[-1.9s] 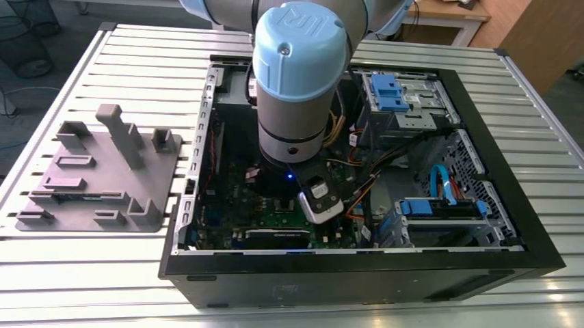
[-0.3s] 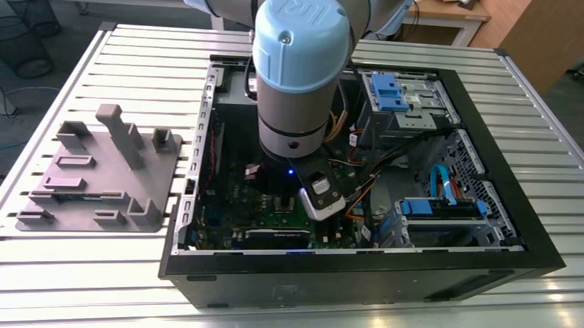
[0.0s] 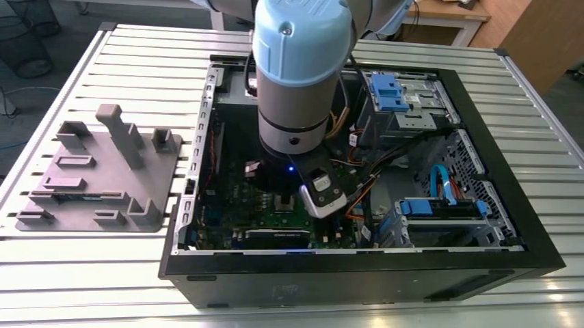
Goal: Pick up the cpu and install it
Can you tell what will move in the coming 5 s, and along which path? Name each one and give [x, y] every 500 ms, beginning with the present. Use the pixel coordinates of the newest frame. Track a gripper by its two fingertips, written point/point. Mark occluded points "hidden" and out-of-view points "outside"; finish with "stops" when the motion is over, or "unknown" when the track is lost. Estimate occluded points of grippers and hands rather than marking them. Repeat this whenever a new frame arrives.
gripper: [290, 203]/[289, 203] [290, 201]/[290, 201] [290, 201]/[290, 201] [291, 195]/[291, 195] [291, 194]/[291, 194] [292, 194]/[291, 194] [294, 194]/[294, 194] [298, 194]/[297, 194] [301, 194]/[300, 194] [304, 194]/[304, 194] [306, 194]/[306, 194]

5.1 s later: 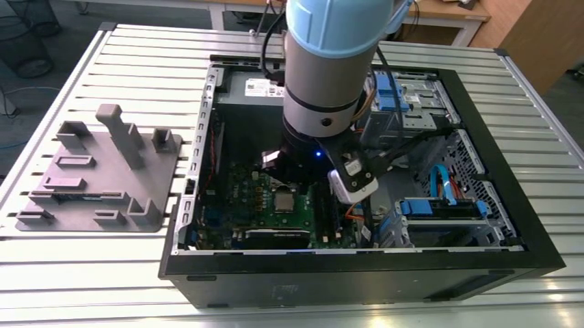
gripper: [306, 194]/[306, 194] [308, 194]/[308, 194] [310, 192]/[309, 192] [310, 189]/[310, 189] [313, 187]/[313, 188] [315, 184]/[315, 184] [316, 180]/[316, 180] [317, 176]/[316, 176] stops

